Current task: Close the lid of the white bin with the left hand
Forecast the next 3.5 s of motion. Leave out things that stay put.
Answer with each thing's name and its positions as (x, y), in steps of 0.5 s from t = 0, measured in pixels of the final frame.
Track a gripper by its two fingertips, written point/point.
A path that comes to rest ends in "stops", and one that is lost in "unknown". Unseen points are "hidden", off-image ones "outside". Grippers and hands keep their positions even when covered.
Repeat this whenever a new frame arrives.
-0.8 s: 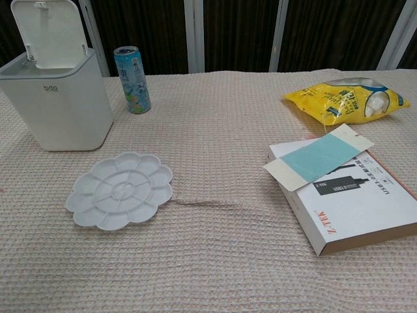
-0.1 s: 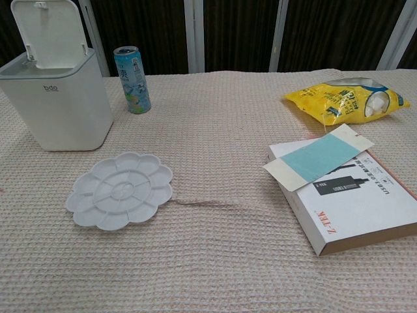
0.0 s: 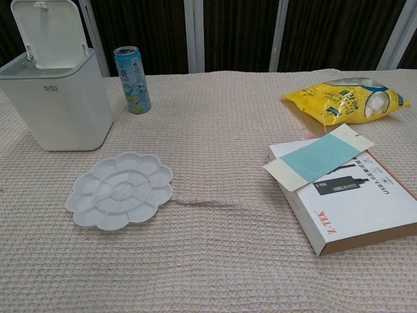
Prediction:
white bin lid: (51, 33) (51, 33) (51, 33) (48, 34) (45, 38) (45, 55) (46, 63) (46, 63)
left gripper: outside outside (42, 10)/(40, 11) (44, 17)/(43, 18) (45, 28)/(44, 28) (44, 53)/(43, 53) (45, 66)/(43, 67) (46, 53)/(45, 53)

